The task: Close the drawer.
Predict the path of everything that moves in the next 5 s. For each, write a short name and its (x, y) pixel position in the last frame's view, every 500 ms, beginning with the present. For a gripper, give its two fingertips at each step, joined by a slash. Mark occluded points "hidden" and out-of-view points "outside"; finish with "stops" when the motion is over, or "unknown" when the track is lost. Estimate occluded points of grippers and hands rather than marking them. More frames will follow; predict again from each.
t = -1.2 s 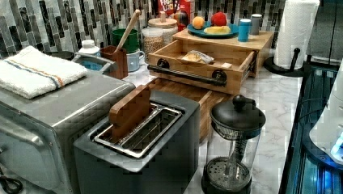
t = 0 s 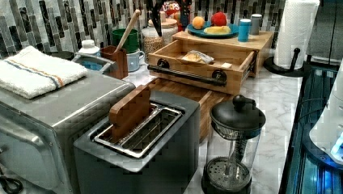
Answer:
wooden drawer with black handle: (199, 66) (199, 66) (199, 66) (199, 66) (199, 66) (202, 64) (205, 62) (211, 56) (217, 51) stops
black robot gripper: (160, 36)/(186, 27) (163, 51)/(180, 45) (167, 65)/(173, 63) (172, 77)/(174, 75) (179, 87)/(181, 85) (182, 82)/(184, 80) (184, 81)/(187, 79) (192, 74)/(194, 73) (199, 67)/(202, 66) stops

